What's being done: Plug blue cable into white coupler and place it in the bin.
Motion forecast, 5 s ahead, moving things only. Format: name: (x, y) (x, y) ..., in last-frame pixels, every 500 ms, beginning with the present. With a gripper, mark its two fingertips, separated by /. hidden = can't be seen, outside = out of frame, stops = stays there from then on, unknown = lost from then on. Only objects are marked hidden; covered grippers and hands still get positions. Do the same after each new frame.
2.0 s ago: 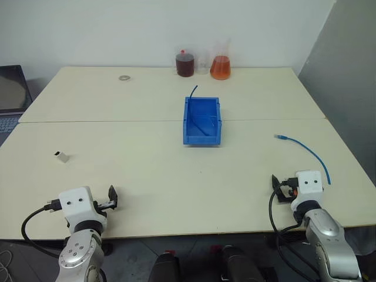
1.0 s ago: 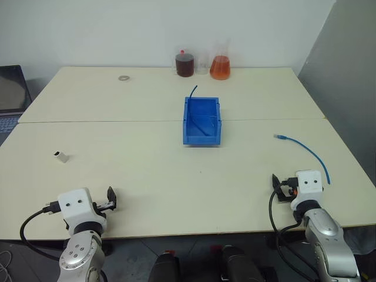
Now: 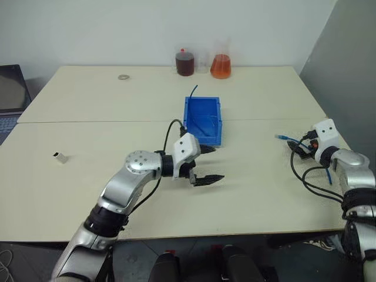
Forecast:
blue ethernet cable: (308, 150) (308, 150) (302, 150) (272, 159) (224, 172) (193, 181) (193, 181) (193, 180) (198, 173) (203, 166) (228, 110)
left gripper: (216, 150)/(224, 176) (222, 161)/(227, 189) (223, 155)/(229, 182) (196, 163)/(209, 183) (152, 183)/(176, 194) (127, 194)/(156, 200) (135, 182)/(156, 197) (158, 178)/(166, 198) (163, 177)/(168, 190) (168, 177)/(171, 182) (191, 141)/(194, 143)
right gripper: (287, 141)/(305, 135) (293, 150)/(305, 145) (297, 150)/(301, 148) (268, 159)/(270, 156) (218, 172)/(220, 170) (189, 181)/(192, 176) (202, 184)/(207, 165) (217, 178)/(225, 161) (218, 172)/(226, 157) (218, 167)/(228, 153) (209, 158)/(215, 146)

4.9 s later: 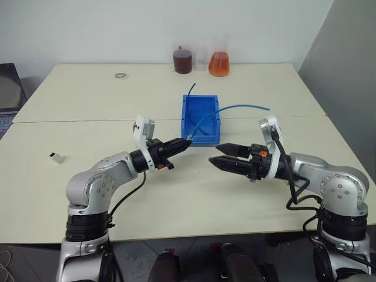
blue ethernet cable: (223, 110) (247, 112) (259, 113) (259, 113) (261, 106) (259, 100) (251, 99) (248, 100) (253, 98) (255, 98) (256, 99)
left gripper: (189, 140)/(192, 142) (199, 147)/(202, 149) (205, 153)/(208, 155) (206, 154)/(208, 156) (204, 151)/(208, 154) (153, 161)/(169, 166) (69, 164)/(100, 157) (55, 166)/(81, 153) (47, 166)/(72, 152) (48, 161)/(73, 148) (51, 161)/(69, 152)
right gripper: (209, 159)/(215, 147) (209, 151)/(213, 144) (205, 151)/(210, 147) (208, 150)/(210, 148) (207, 146)/(209, 143) (209, 137)/(211, 135) (203, 137)/(205, 135) (201, 137)/(203, 136) (204, 136)/(206, 134) (207, 136)/(209, 134) (208, 136)/(210, 134)

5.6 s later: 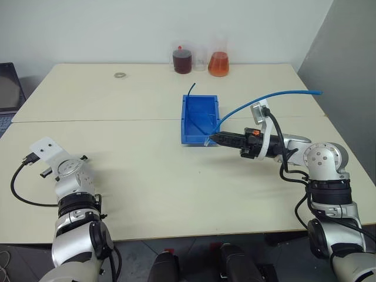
blue ethernet cable: (257, 100) (252, 115) (244, 134) (232, 152) (229, 156) (228, 161) (228, 168) (226, 169) (225, 169) (223, 171) (222, 157)
white coupler: hidden hidden hidden (198, 177) (196, 179) (195, 180) (194, 181) (193, 182) (192, 183) (192, 184) (191, 175)
left gripper: (55, 161)/(63, 156) (101, 165)/(107, 164) (155, 170)/(159, 176) (199, 175)/(201, 185) (197, 176)/(200, 186) (196, 177)/(199, 187) (195, 178)/(198, 188) (194, 179)/(197, 189) (194, 180)/(196, 189) (193, 181)/(195, 190) (189, 175)/(193, 189)
right gripper: (209, 137)/(211, 135) (207, 147)/(209, 144) (204, 159)/(206, 156) (199, 171)/(201, 167) (197, 173)/(198, 169) (196, 175)/(197, 171) (194, 177)/(195, 173) (192, 178)/(193, 174) (191, 179)/(192, 175) (190, 181)/(191, 177) (190, 171)/(192, 167)

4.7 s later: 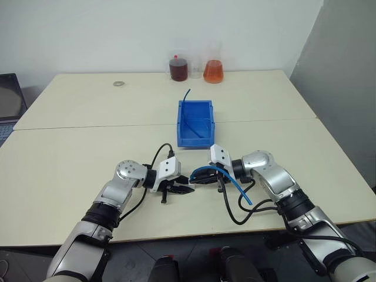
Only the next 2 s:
blue ethernet cable: (223, 172) (224, 131) (215, 96) (195, 95) (184, 96)
white coupler: (192, 184) (194, 157) (196, 127) (200, 121) (207, 122)
left gripper: (193, 181)/(195, 190) (184, 161)/(192, 180) (170, 141)/(187, 159) (163, 136)/(184, 151) (155, 133)/(178, 145)
right gripper: (189, 182)/(191, 177) (194, 151)/(195, 148) (197, 118)/(200, 115) (195, 104)/(202, 100) (209, 106)/(223, 101)

